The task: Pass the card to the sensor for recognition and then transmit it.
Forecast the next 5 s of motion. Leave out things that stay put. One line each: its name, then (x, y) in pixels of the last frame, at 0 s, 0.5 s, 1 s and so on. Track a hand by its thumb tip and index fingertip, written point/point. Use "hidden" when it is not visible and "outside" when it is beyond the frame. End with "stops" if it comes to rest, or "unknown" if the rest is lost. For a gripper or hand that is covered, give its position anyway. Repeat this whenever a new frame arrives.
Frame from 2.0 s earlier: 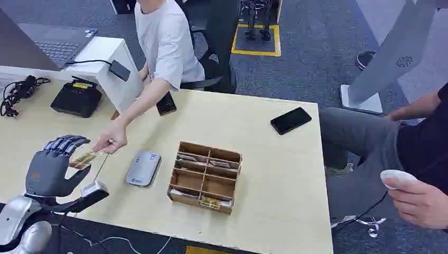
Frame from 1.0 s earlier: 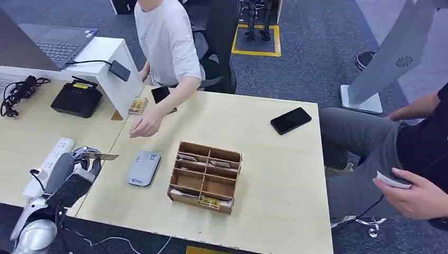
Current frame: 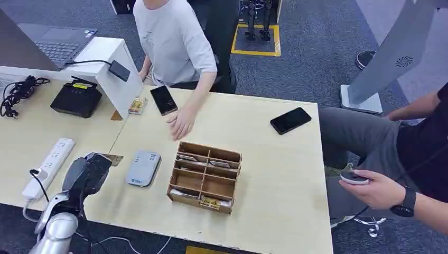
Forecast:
yellow printed card: (109, 159) (130, 166) (142, 171) (143, 171) (137, 166) (128, 164) (132, 166) (137, 169) (140, 167) stops
round white handheld device: (354, 178) (351, 168) (344, 170) (342, 177) (339, 180) (341, 175) (339, 166) (333, 161) (328, 160) (324, 163) (320, 166)
robot hand: (104, 163)/(100, 155) (125, 169)/(122, 161) (137, 173)/(134, 165) (138, 173)/(134, 165) (132, 169)/(129, 161) (124, 168)/(121, 159) (128, 170)/(124, 161) (133, 171)/(129, 163) (136, 170)/(132, 161) stops
white-shirted person's right hand (image side): (167, 121)/(171, 134) (141, 148)/(162, 164) stops
white-shirted person's left hand (image side): (143, 78)/(139, 81) (144, 79)/(140, 83) (141, 76)/(150, 79) (148, 90)/(156, 97) (150, 90)/(143, 95) (152, 85)/(154, 91) (151, 84)/(160, 82) (156, 87)/(159, 92) (159, 90)/(158, 99) (151, 82)/(154, 87) (153, 73)/(150, 82)
black-shirted person's hand with watch: (353, 171)/(339, 182) (351, 161)/(336, 171) (344, 163)/(330, 173) (342, 169)/(328, 180) (339, 173)/(326, 184) (340, 168)/(326, 178) (339, 159)/(325, 169) (333, 155)/(320, 164) (328, 154)/(315, 164) (324, 158)/(311, 168) (320, 160)/(308, 170)

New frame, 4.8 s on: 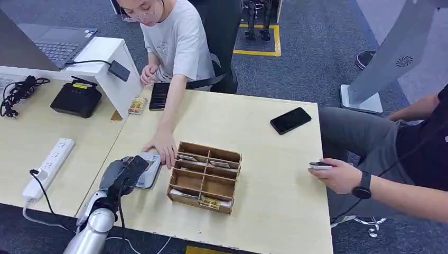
round white handheld device: (321, 166) (319, 166) (317, 167) (315, 168) (315, 168) (321, 166) (329, 164) (337, 162) (346, 158) (341, 155) (328, 155)
white-shirted person's left hand (image side): (153, 72)/(148, 82) (153, 75)/(153, 82) (153, 78)/(158, 83) (153, 81)/(153, 87) (157, 78)/(151, 86) (158, 79)/(151, 87) (154, 83)/(150, 92) (150, 88)/(149, 97) (149, 89)/(155, 94) (152, 82)/(153, 87) (152, 79)/(148, 84)
black-shirted person's hand with watch: (321, 160)/(309, 170) (319, 161)/(307, 170) (317, 162)/(306, 171) (315, 162)/(304, 171) (315, 162)/(303, 170) (321, 160)/(308, 168) (330, 158)/(316, 166) (339, 155)/(324, 163) (347, 151)/(332, 159) (341, 149)/(327, 158) (328, 150)/(315, 160)

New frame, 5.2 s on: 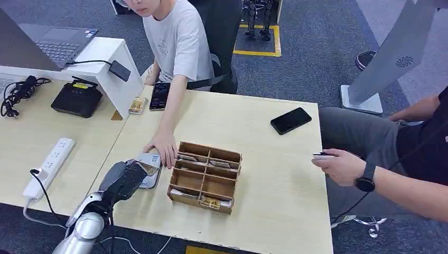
yellow printed card: (145, 168) (136, 165) (128, 162) (125, 163) (128, 167) (122, 167) (114, 165) (114, 166) (118, 171) (125, 164) (129, 160)
gray card reader: (148, 171) (150, 164) (152, 158) (151, 154) (151, 157) (149, 162) (148, 168) stops
round white handheld device: (324, 156) (322, 156) (320, 156) (324, 153) (336, 145) (340, 139) (339, 136) (343, 126) (343, 120) (342, 111) (338, 112)
robot hand: (141, 171)/(138, 162) (133, 168)/(133, 160) (126, 165)/(127, 157) (122, 166)/(124, 158) (124, 169)/(124, 161) (117, 169)/(115, 160) (109, 166)/(109, 156) (109, 167)/(109, 156) (116, 171)/(119, 163) (124, 167)/(128, 158) (127, 163)/(131, 155)
white-shirted person's right hand (image side): (144, 151)/(165, 166) (146, 146)/(166, 162) (148, 141)/(167, 159) (146, 138)/(164, 153) (144, 146)/(160, 155) (145, 148)/(157, 157) (148, 142)/(156, 154) (174, 141)/(169, 148) (171, 138)/(166, 138) (172, 135)/(167, 135) (171, 132)/(168, 134)
black-shirted person's hand with watch: (323, 150)/(311, 161) (322, 150)/(310, 161) (320, 150)/(308, 161) (324, 147)/(312, 157) (337, 138)/(323, 148) (342, 132)/(328, 142) (342, 130)/(328, 140) (346, 120)/(331, 128) (346, 114)/(332, 123) (347, 106)/(330, 113) (343, 107)/(326, 114)

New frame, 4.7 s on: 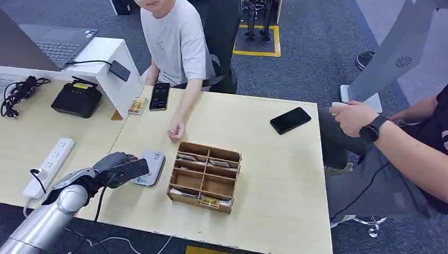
yellow printed card: (128, 161) (130, 159) (131, 157) (133, 154) (135, 155) (138, 155) (142, 155) (145, 156) (105, 108) (70, 72) (78, 79)
round white handheld device: (342, 107) (336, 115) (329, 122) (323, 130) (320, 131) (335, 118) (354, 102) (372, 86) (368, 89) (346, 101) (360, 114)
robot hand: (127, 165)/(131, 156) (128, 162)/(132, 154) (129, 160)/(133, 152) (130, 157)/(134, 149) (132, 158)/(135, 149) (135, 158)/(138, 149) (138, 158)/(142, 149) (141, 158)/(145, 149) (107, 113)/(99, 107) (72, 78)/(57, 71) (74, 85)/(56, 69)
white-shirted person's right hand (image side): (172, 133)/(168, 134) (170, 131)/(168, 133) (168, 129)/(168, 133) (167, 126)/(169, 132) (158, 133)/(161, 138) (157, 139)/(160, 144) (156, 144)/(161, 150) (156, 150)/(163, 156) (151, 120)/(151, 136) (108, 82)/(110, 93) (90, 76)/(93, 81)
black-shirted person's hand with watch: (347, 102)/(330, 109) (340, 110)/(324, 117) (332, 117)/(318, 125) (325, 125)/(312, 133) (322, 127)/(309, 134) (338, 112)/(322, 118) (360, 94)/(339, 97) (381, 75)/(356, 76) (377, 81)/(350, 81) (354, 98)/(329, 97) (367, 111)/(344, 110)

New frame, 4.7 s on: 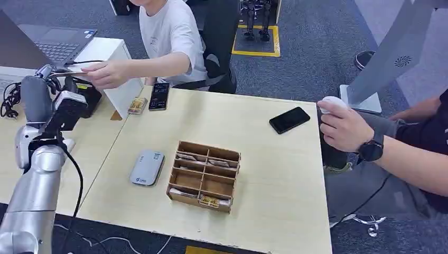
yellow printed card: (70, 73) (84, 83) (98, 93) (126, 101) (136, 103) stops
round white handheld device: (335, 106) (377, 119) (419, 131) hidden hidden (425, 165) (414, 169) (409, 163) (404, 156) (401, 157) (399, 161)
robot hand: (69, 78)/(52, 69) (78, 90)/(58, 69) (88, 103)/(65, 69) (113, 137)/(89, 90) (138, 181)/(122, 132) (162, 208)/(160, 166) (176, 215)/(190, 182) (175, 219)/(190, 185) (177, 219)/(190, 184) (182, 211)/(194, 175) (185, 209)/(196, 172)
white-shirted person's right hand (image side): (82, 69)/(87, 75) (95, 80)/(97, 86) (109, 91)/(107, 96) (132, 93)/(130, 102) (176, 76)/(179, 82) (221, 56)/(225, 60) (240, 54)/(244, 59) (256, 59)/(260, 63) (321, 21)/(323, 25) outside outside
white-shirted person's left hand (image side): (152, 83)/(147, 86) outside outside outside outside (194, 78)/(190, 85) (209, 72)/(206, 80) outside outside outside outside
black-shirted person's hand with watch: (343, 105)/(318, 103) (383, 115)/(362, 115) (423, 125)/(405, 127) outside outside (434, 163)/(409, 161) (423, 167)/(398, 165) (418, 162)/(394, 159) (413, 156)/(389, 152) (409, 157)/(386, 154) (408, 161)/(386, 159)
black-shirted person's other hand: (390, 118)/(384, 121) (387, 117)/(382, 120) (385, 117)/(379, 120) (379, 115)/(373, 118) stops

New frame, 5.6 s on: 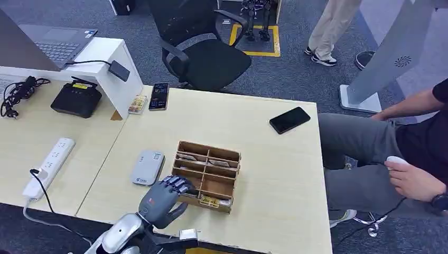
yellow printed card: (183, 194) (182, 196) (180, 194) (154, 162) (136, 142) (121, 133) (100, 132) (90, 131) (94, 126) (111, 121) (115, 123)
round white handheld device: (398, 164) (405, 161) hidden (447, 133) (426, 131) (400, 122) (386, 114) (375, 115) (371, 120) stops
red bag: hidden hidden hidden hidden hidden hidden hidden (322, 10) (304, 69) (295, 108) (293, 114)
robot hand: (186, 203)/(194, 189) (187, 199)/(191, 194) (181, 196)/(183, 189) (158, 165)/(162, 160) (140, 145)/(145, 141) (122, 135)/(127, 131) (99, 134)/(103, 129) (89, 133)/(93, 128) (95, 128)/(98, 122) (113, 123)/(114, 117) (117, 124)/(118, 118)
white-shirted person's right hand (image side): outside outside outside outside outside outside outside outside (307, 51)/(310, 55) (298, 81)/(302, 85) (295, 89)/(298, 93)
black-shirted person's hand with watch: (407, 164)/(385, 163) (414, 163)/(392, 161) outside (447, 131)/(442, 147) (435, 125)/(415, 130) (412, 120)/(387, 121) (397, 112)/(372, 113) (387, 113)/(363, 114) (383, 118)/(358, 119) stops

